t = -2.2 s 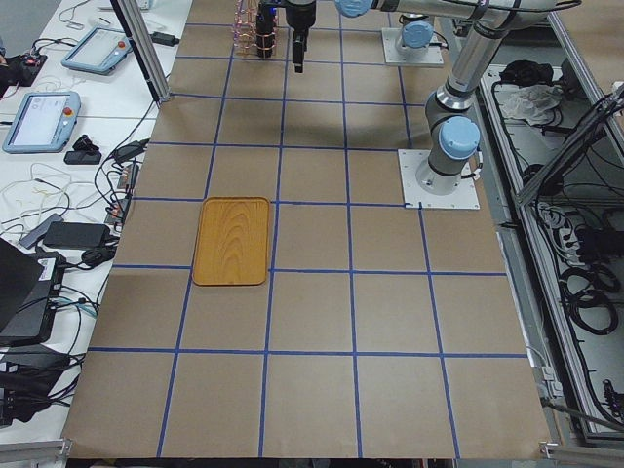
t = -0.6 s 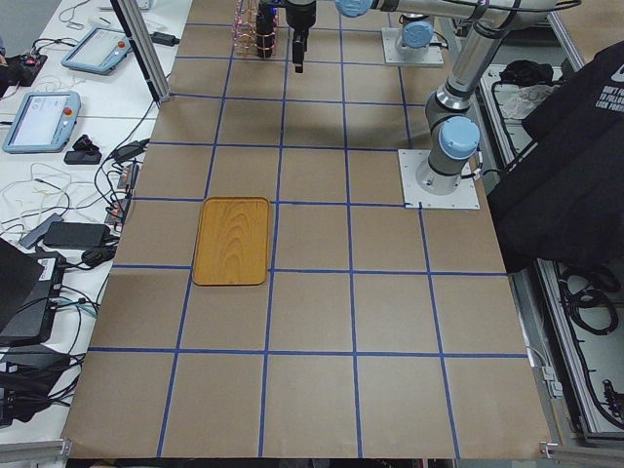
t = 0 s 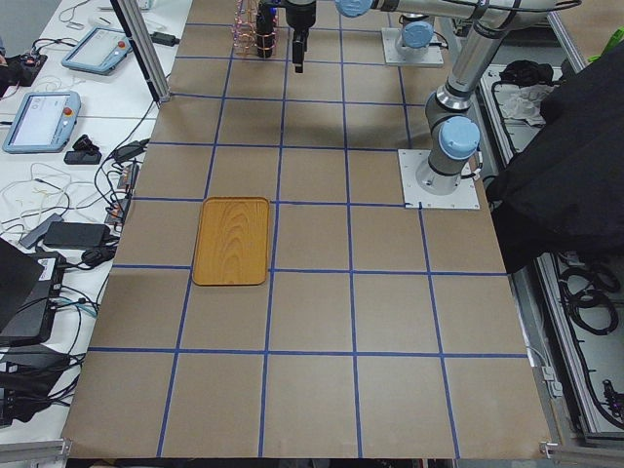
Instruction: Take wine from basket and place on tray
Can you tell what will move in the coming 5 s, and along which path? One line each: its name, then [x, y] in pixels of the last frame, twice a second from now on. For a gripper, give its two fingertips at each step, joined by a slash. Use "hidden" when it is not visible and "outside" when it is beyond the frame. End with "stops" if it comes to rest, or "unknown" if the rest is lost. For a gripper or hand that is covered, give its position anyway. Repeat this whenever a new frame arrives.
dark wine bottle: [265, 26] [265, 26] [265, 24] [265, 21] [270, 9] [278, 6] [285, 8] [288, 35] [291, 63] [293, 83] [295, 89]
robot's right gripper: outside outside outside outside outside outside outside [291, 1]/outside [292, 43]/[294, 38] [298, 65]/[300, 60] [303, 75]/[305, 69]

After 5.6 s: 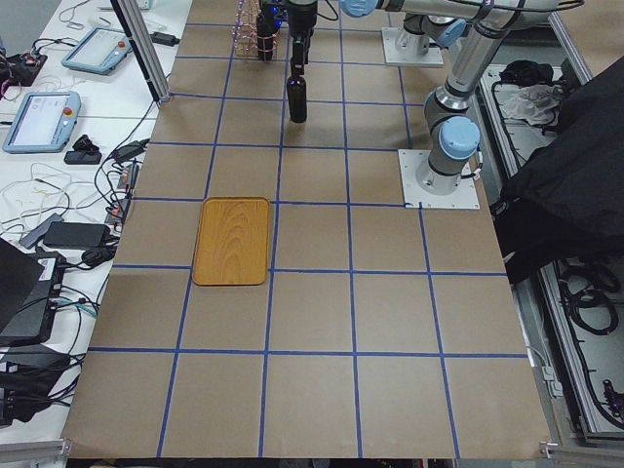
robot's left gripper: [299, 74]/[303, 54] [300, 74]/[303, 54] [300, 73]/[302, 53] [297, 61]/[299, 43] [298, 61]/[300, 42] [297, 69]/[299, 50] [298, 75]/[300, 57] [296, 77]/[297, 63] stops
robot's right gripper: [302, 74]/[306, 65] [292, 49]/[299, 34] [279, 4]/outside outside outside outside stops

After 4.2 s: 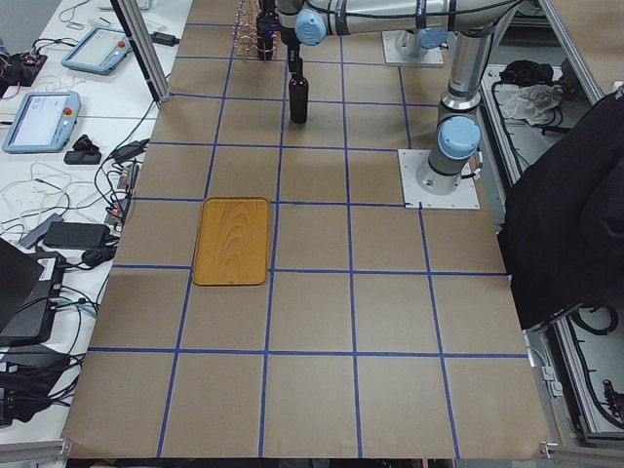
dark wine bottle: [298, 96] [298, 96] [298, 96] [293, 102] [283, 115] [273, 128] [257, 157] [240, 192] [234, 200] [230, 205] [230, 205]
robot's left gripper: [296, 76]/[297, 65] [298, 76]/[299, 65] [299, 76]/[299, 66] [299, 74]/[299, 67] [287, 70]/[288, 64] [268, 92]/[270, 85] [250, 144]/[252, 136] [229, 182]/[231, 173] [225, 186]/[228, 177] [226, 189]/[231, 173] [232, 177]/[239, 151]

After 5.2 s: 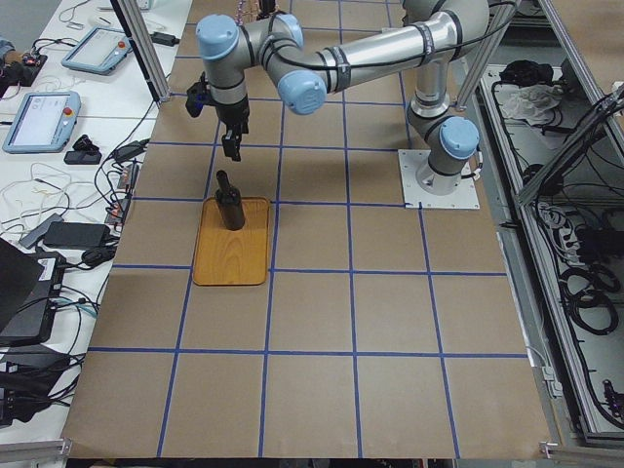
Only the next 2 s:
robot's left gripper: [237, 161]/[244, 135] [263, 93]/[269, 71] [285, 67]/[289, 48] stops

